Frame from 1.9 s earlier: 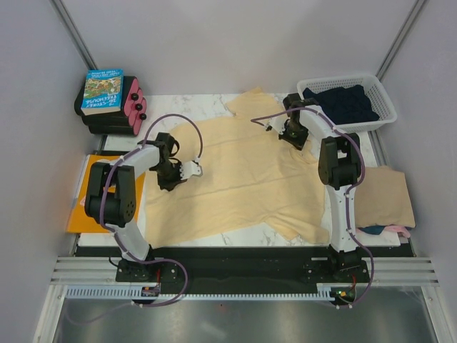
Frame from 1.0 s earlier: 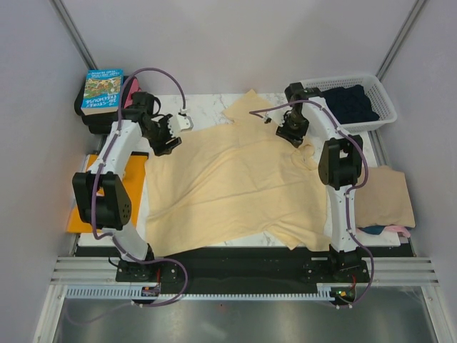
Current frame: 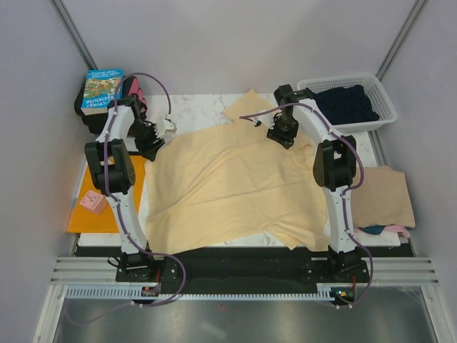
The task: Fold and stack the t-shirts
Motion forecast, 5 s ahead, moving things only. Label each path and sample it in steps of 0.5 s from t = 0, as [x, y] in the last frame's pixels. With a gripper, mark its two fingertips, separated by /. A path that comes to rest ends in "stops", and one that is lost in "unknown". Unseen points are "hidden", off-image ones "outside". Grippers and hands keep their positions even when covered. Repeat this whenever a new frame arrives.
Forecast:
robot's left gripper: [152, 152]/[155, 160] [154, 152]/[156, 159] [159, 157]/[159, 157] [165, 127]/[165, 127] [172, 163]/[172, 163] [171, 147]/[173, 157] [162, 128]/[167, 138] [173, 140]/[173, 140] [182, 152]/[182, 152] [177, 142]/[177, 142] [176, 141]/[176, 141]
robot's right gripper: [286, 149]/[288, 140] [283, 149]/[285, 141] [283, 147]/[284, 140] [281, 146]/[282, 140] [280, 146]/[282, 140] [280, 148]/[282, 141] [279, 149]/[280, 144] stops

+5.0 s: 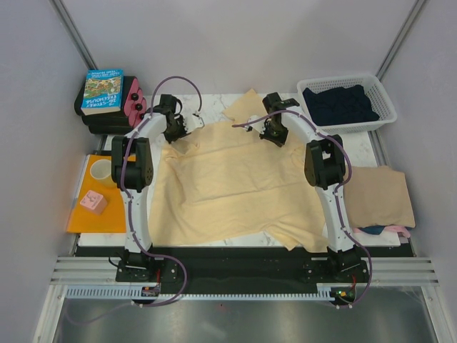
robot's left gripper: [176, 140]/[176, 140] [164, 132]/[164, 132] [154, 129]/[154, 129] [145, 133]/[145, 133] [144, 134]/[144, 134] [143, 134]/[143, 134] [145, 131]/[145, 131] [140, 112]/[150, 128] [149, 126]/[158, 146] [152, 172]/[154, 193] [160, 202]/[159, 225]
robot's right gripper: [279, 146]/[279, 146] [279, 146]/[279, 146] [281, 138]/[281, 138] [286, 133]/[286, 133] [281, 116]/[281, 116] [284, 115]/[284, 115] [293, 110]/[293, 110] [292, 116]/[300, 106] [298, 129]/[305, 114] [315, 191]/[312, 176] [327, 221]/[319, 205]

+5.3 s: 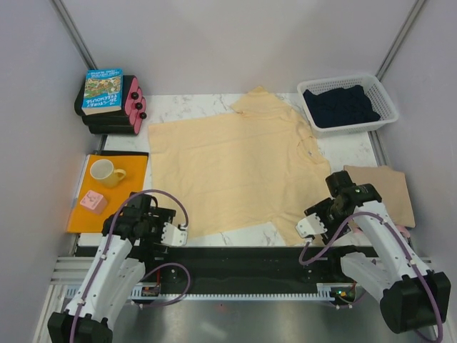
pale yellow t-shirt: [239, 171] [239, 171] [239, 171] [239, 171] [239, 171] [240, 169] [240, 165] stops
robot's left gripper: [162, 217]/[158, 241] [166, 220]/[159, 242] [162, 227]/[157, 238] [164, 196]/[164, 196] [165, 159]/[165, 159] [164, 152]/[164, 152] [161, 144]/[161, 144] [157, 137]/[157, 139] [154, 162]/[155, 167] [159, 198]/[158, 214] [161, 220]/[157, 237]
robot's right gripper: [329, 232]/[317, 215] [324, 233]/[311, 217] [320, 227]/[309, 213] [288, 170]/[288, 170] [281, 134]/[281, 134] [282, 128]/[282, 128] [280, 121]/[280, 121] [281, 131]/[285, 123] [299, 165]/[299, 155] [320, 216]/[309, 201] [327, 225]/[315, 211]

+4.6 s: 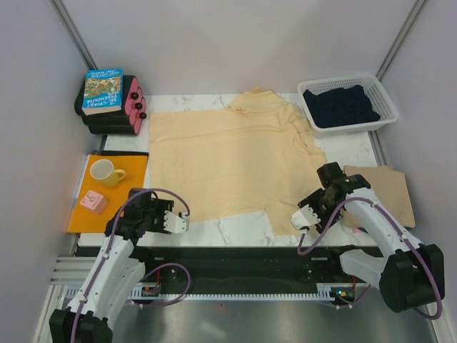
pale yellow t-shirt: [238, 162] [238, 162] [238, 162] [238, 162] [238, 162] [238, 163] [237, 164] [236, 163] [236, 158] [237, 149] [236, 145]
robot's left gripper: [159, 202]/[158, 218] [161, 221]/[157, 237] [161, 213]/[157, 226] [161, 212]/[158, 226] [161, 215]/[158, 224] [161, 219]/[161, 219] [162, 219]/[162, 219] [159, 220]/[159, 220] [158, 206]/[158, 206] [157, 186]/[157, 186] [154, 176]/[154, 176]
robot's right gripper: [322, 220]/[311, 205] [327, 226]/[315, 211] [328, 229]/[315, 214] [327, 237]/[315, 224] [325, 235]/[316, 224] [320, 227]/[319, 226] [317, 220]/[317, 220] [317, 195]/[317, 195] [320, 182]/[320, 182] [308, 154]/[308, 154] [298, 137]/[298, 137]

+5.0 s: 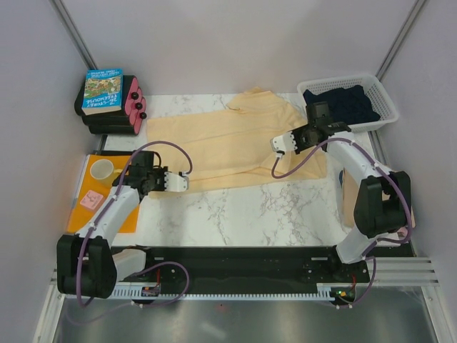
robot's left gripper: [154, 176]/[154, 176] [153, 177]/[153, 177] [152, 171]/[152, 171] [151, 170]/[151, 170] [152, 164]/[152, 164] [149, 155]/[151, 174] [144, 147]/[147, 167] stops
robot's right gripper: [298, 136]/[298, 136] [288, 129]/[288, 129] [283, 125]/[283, 125] [282, 120]/[282, 120] [283, 119]/[283, 119] [285, 122]/[284, 109] [284, 127]/[284, 117] [278, 150]/[278, 150] [278, 159]/[277, 156] [275, 160]/[274, 157] [273, 154]/[273, 154]

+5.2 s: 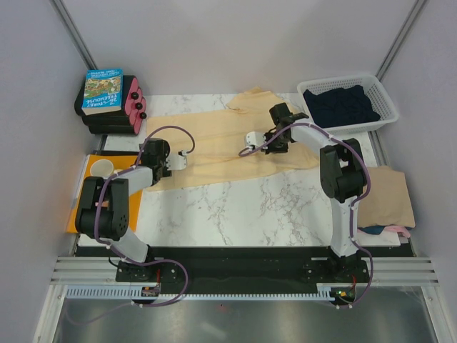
robot's right gripper: [273, 152]/[273, 152] [272, 152]/[270, 146] [274, 158]/[272, 150] [274, 160]/[272, 152] [273, 155]/[273, 155] [270, 141]/[270, 141] [263, 137]/[263, 137] [258, 127]/[258, 127] [253, 126]/[253, 126] [251, 127]/[251, 127] [249, 129]/[248, 117]

